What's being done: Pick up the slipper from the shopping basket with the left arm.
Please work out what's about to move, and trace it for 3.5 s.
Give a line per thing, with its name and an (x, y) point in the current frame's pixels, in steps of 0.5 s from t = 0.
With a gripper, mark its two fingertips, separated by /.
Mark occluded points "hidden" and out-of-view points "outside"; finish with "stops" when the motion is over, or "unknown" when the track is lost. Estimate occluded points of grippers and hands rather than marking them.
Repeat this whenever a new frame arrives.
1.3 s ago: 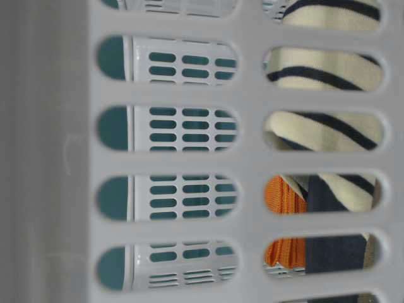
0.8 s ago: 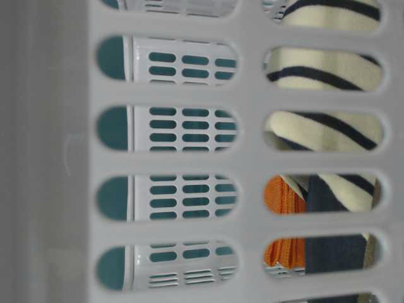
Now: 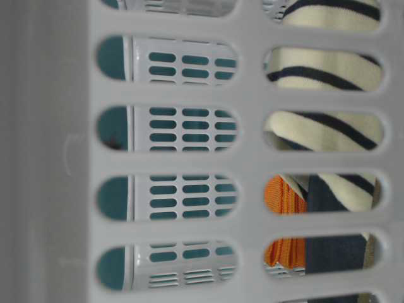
cream slipper with navy stripes: (331, 140) (334, 141) (337, 141) (267, 132) (161, 122) hidden hidden hidden
black robot gripper: outside outside (352, 83)/(344, 109) (263, 91)/(257, 106) (144, 96)/(138, 112) outside outside outside

